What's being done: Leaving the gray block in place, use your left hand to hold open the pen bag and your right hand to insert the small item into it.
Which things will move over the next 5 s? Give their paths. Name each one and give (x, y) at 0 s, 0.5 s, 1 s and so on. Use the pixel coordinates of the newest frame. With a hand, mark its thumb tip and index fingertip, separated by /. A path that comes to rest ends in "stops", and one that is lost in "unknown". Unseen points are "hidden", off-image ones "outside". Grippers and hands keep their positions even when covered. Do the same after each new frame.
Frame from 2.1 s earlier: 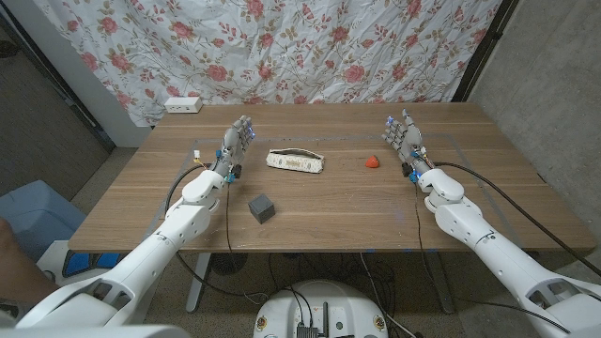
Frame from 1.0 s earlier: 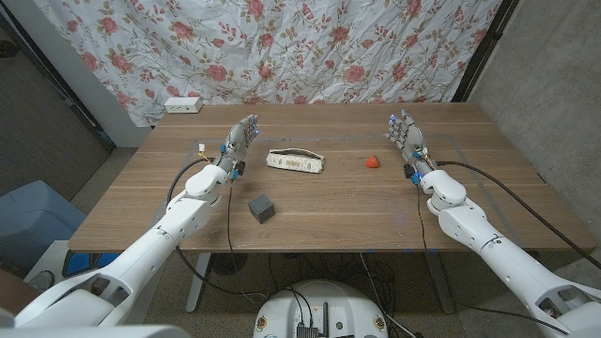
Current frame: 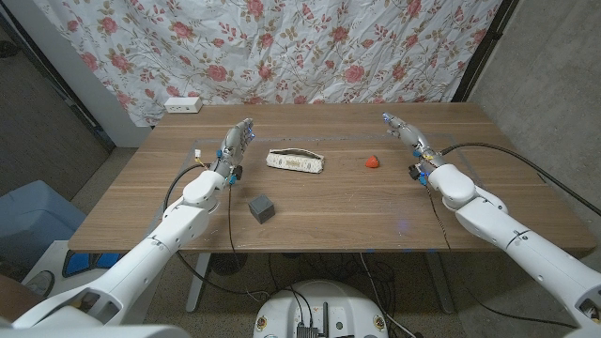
left robot hand: (248, 119)/(253, 121) (245, 120)/(250, 122) (244, 122)/(249, 124) (243, 123)/(248, 125) (242, 124)/(247, 126) (242, 124)/(246, 125) (241, 125)/(245, 126) (240, 126)/(245, 127) (241, 127)/(246, 128) stops
right robot hand: (389, 131)/(384, 115) (375, 123)/(378, 115) (371, 133)/(377, 116) (373, 141)/(376, 122) (375, 148)/(375, 128) (373, 153)/(372, 133) (373, 158)/(372, 138) (374, 165)/(374, 143) (376, 169)/(374, 149) (377, 170)/(373, 153) (376, 169)/(373, 154)

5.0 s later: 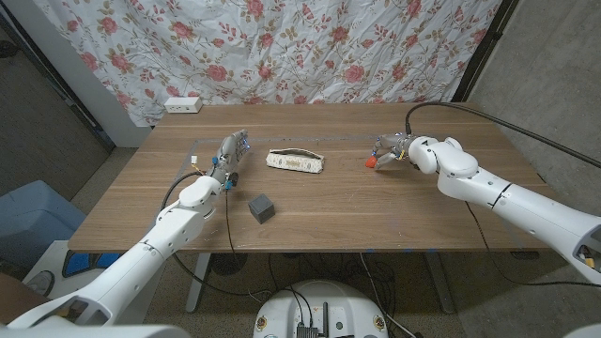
left robot hand: (242, 131)/(247, 131) (243, 131)/(248, 132) (243, 131)/(248, 132) (244, 131)/(249, 132) (247, 130)/(252, 129) (252, 128)/(258, 125) (260, 126)/(265, 121) (266, 126)/(272, 120) (274, 128)/(280, 121) (275, 129)/(282, 125) (275, 131)/(282, 129)
right robot hand: (376, 169)/(373, 154) (376, 168)/(373, 154) (375, 168)/(373, 155) (374, 167)/(372, 155) (372, 164)/(371, 152) (371, 161)/(370, 150) (371, 158)/(369, 147) stops

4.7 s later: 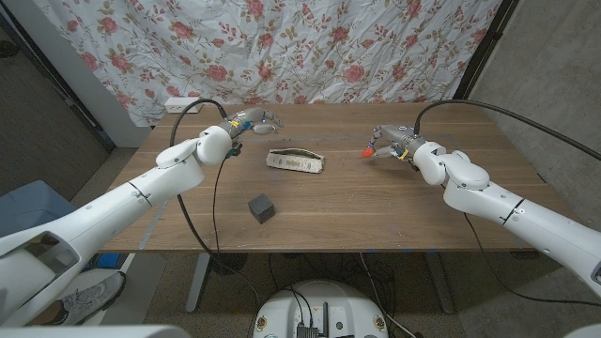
left robot hand: (275, 129)/(283, 126) (274, 132)/(281, 131) (275, 137)/(282, 134) (277, 142)/(283, 138) (281, 146)/(286, 143) (284, 151)/(288, 147) (286, 154)/(290, 150) (289, 155)/(292, 151) (291, 154)/(295, 151) (291, 156)/(295, 153) (289, 159)/(294, 155)

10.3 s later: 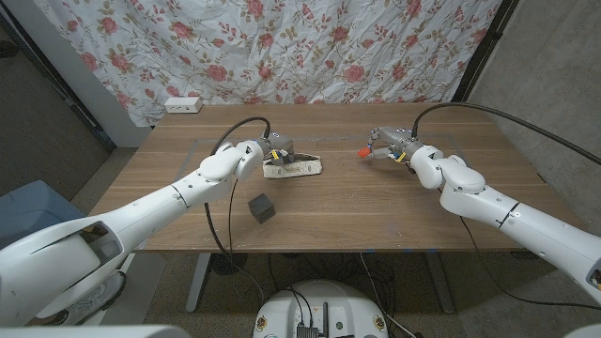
red toy strawberry: (363, 151) (363, 150) (362, 150) (362, 150) (363, 150) (363, 150) (362, 150) (358, 146) (351, 141) (341, 139) (333, 141)
right robot hand: (367, 156)/(368, 146) (367, 155)/(368, 145) (367, 154)/(367, 145) (367, 154)/(367, 145) (367, 154)/(367, 145) (367, 154)/(368, 145) (366, 154)/(367, 144) (362, 150)/(362, 139) (354, 145)/(355, 134) (345, 144)/(346, 132) (336, 146)/(338, 134)

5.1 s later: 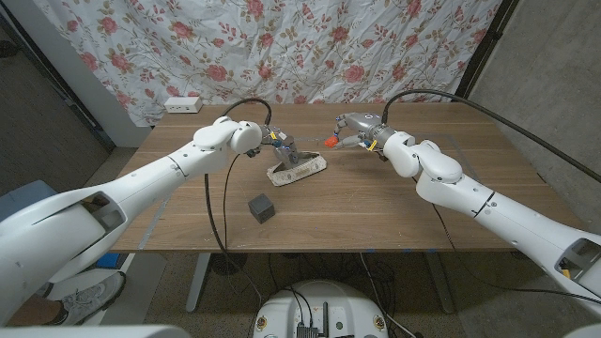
red toy strawberry: (332, 141) (323, 144) (318, 147) (312, 150) (307, 153) (304, 155) (302, 156) (301, 157) (301, 157) hidden hidden
right robot hand: (334, 146)/(336, 134) (327, 149)/(328, 137) (321, 152)/(322, 140) (316, 155)/(316, 142) (311, 158)/(310, 145) (309, 159)/(308, 146) stops

